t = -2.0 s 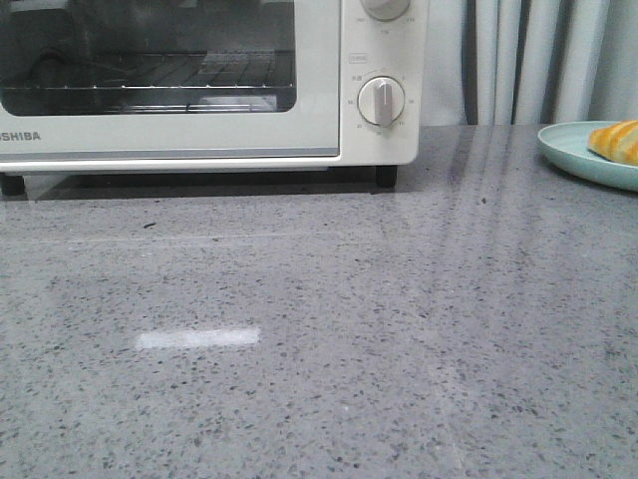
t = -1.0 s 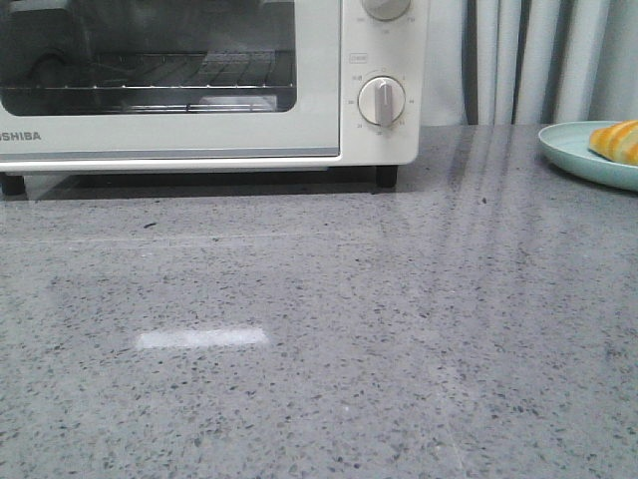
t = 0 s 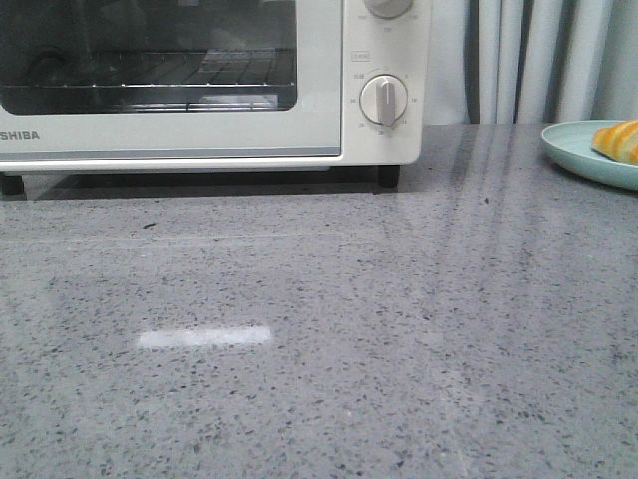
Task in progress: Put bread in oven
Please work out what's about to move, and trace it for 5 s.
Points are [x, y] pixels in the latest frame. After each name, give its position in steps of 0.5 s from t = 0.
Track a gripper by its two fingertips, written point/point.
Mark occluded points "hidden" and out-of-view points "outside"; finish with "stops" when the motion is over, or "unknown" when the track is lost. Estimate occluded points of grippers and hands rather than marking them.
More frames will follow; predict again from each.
white oven door with glass window: [167, 78] [167, 78] [167, 78] [167, 78] [169, 133] [169, 212] stops
golden croissant bread: [619, 142] [619, 142] [619, 142] [619, 142] [619, 142] [619, 142] [619, 142] [619, 115] [618, 36] hidden [66, 23]

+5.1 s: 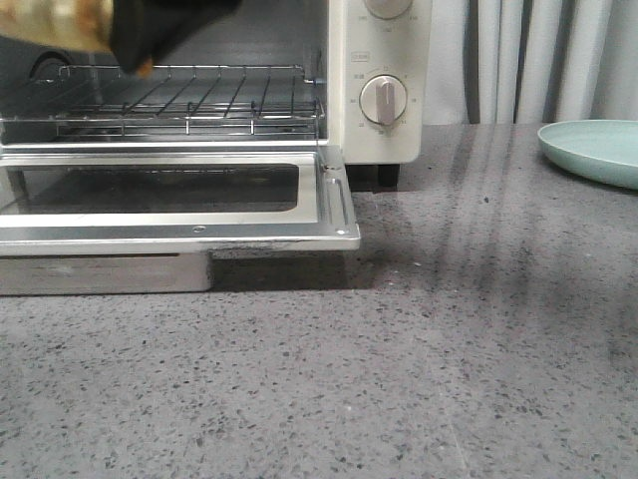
golden croissant bread: [66, 23] [138, 37] [140, 44] [144, 66] stops
right gripper: [128, 71]/[150, 60] [190, 93]/[216, 83] [171, 91]/[227, 86] [152, 63]/[235, 56] outside outside outside outside outside outside outside

